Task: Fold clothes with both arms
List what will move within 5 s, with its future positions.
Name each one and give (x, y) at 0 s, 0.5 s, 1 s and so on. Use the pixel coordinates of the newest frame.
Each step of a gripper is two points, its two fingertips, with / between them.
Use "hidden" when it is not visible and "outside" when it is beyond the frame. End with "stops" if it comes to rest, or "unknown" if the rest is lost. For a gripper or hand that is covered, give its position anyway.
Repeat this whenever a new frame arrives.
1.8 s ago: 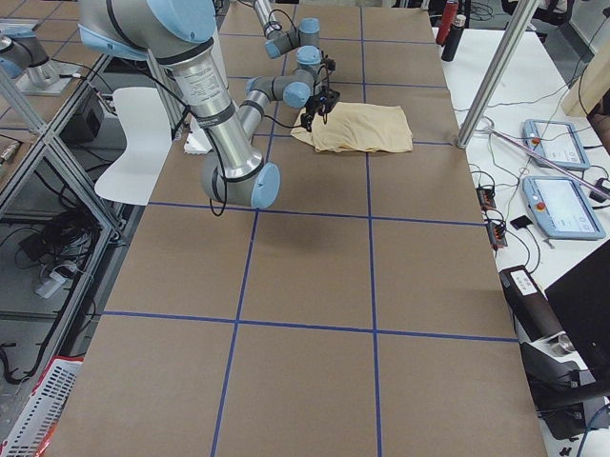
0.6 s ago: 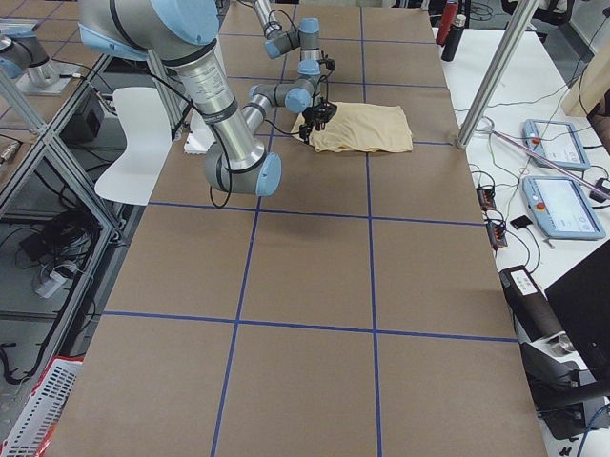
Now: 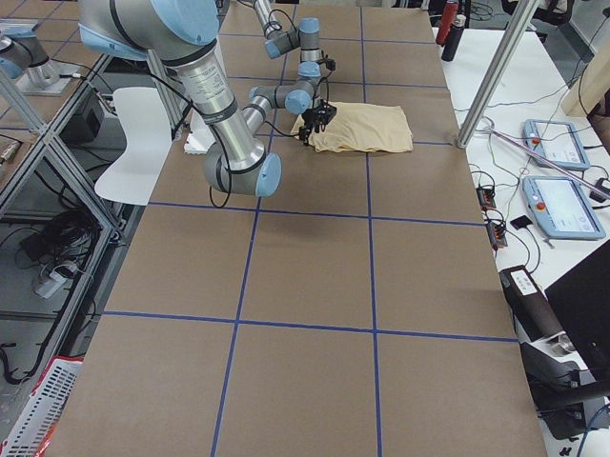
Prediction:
pale yellow shirt: (356, 127) (356, 127) (352, 128) (347, 129) (341, 131) (328, 131) (330, 130) (337, 129) (343, 129) (348, 129) (349, 129)
robot's left gripper: (313, 108)/(313, 108) (313, 108)/(313, 108) (313, 108)/(314, 108) (312, 107)/(312, 107) (300, 108)/(300, 108) (278, 110)/(278, 110) (283, 101)/(283, 101) (309, 92)/(309, 92) (342, 94)/(342, 94) (358, 101)/(358, 101) (358, 103)/(358, 103)
robot's right gripper: (317, 133)/(307, 145) (315, 136)/(309, 143) (312, 136)/(312, 137) (308, 137)/(307, 138) (297, 136)/(297, 136) (287, 133)/(287, 134) (299, 126)/(299, 127) (331, 115)/(330, 116) (360, 120)/(359, 121) (367, 125)/(366, 125) (371, 125)/(370, 126)

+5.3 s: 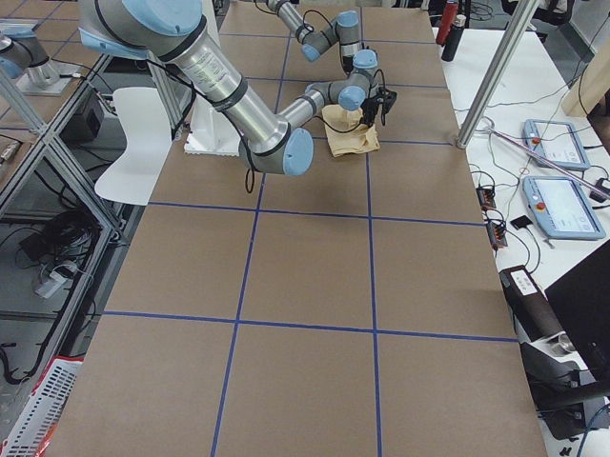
robot's left gripper: (356, 102)/(356, 102) (355, 101)/(355, 102) (354, 101)/(355, 102) (359, 89)/(364, 92) (365, 74)/(370, 78) (369, 60)/(371, 65) (369, 58)/(371, 63) (369, 58)/(371, 63) (369, 58)/(371, 64) (369, 58)/(372, 63) (375, 48)/(377, 54)
robot's right gripper: (371, 126)/(371, 127) (372, 126)/(372, 127) (373, 126)/(371, 129) (381, 122)/(374, 136) (373, 111)/(367, 128) (347, 112)/(347, 127) (345, 118)/(349, 131) (357, 119)/(362, 131) (379, 109)/(384, 122) (392, 93)/(397, 106) (397, 97)/(402, 111)

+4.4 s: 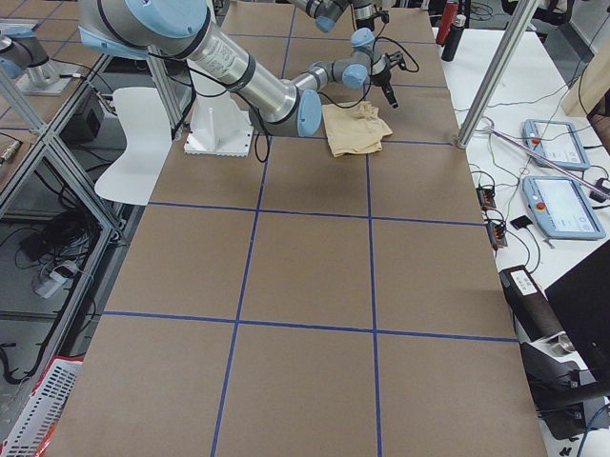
robot's left gripper: (369, 58)/(372, 63) (374, 50)/(376, 56) (382, 30)/(383, 37) (391, 11)/(390, 19) (389, 4)/(387, 14) outside/(381, 2) outside outside/(351, 1) outside/(341, 4) stops
robot's right gripper: (391, 94)/(396, 107) (396, 95)/(401, 109) (408, 115)/(412, 132) (403, 151)/(410, 169) (393, 187)/(399, 207) (396, 207)/(403, 229) (391, 234)/(401, 261) (371, 255)/(378, 285) (351, 273)/(357, 306) (339, 286)/(342, 318) (338, 291)/(340, 324)

